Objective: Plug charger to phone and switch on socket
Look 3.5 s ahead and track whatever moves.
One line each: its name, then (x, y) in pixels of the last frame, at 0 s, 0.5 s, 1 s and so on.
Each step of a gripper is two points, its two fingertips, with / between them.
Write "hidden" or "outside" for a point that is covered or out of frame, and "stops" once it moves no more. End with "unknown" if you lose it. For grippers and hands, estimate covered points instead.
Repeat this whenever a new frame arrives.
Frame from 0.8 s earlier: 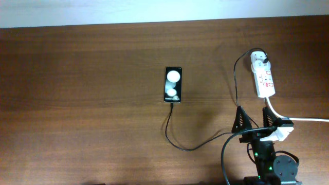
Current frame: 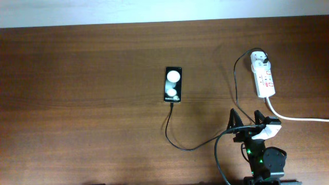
robot's left gripper: outside outside (66, 122)/(98, 119) (81, 118)/(108, 115) stops

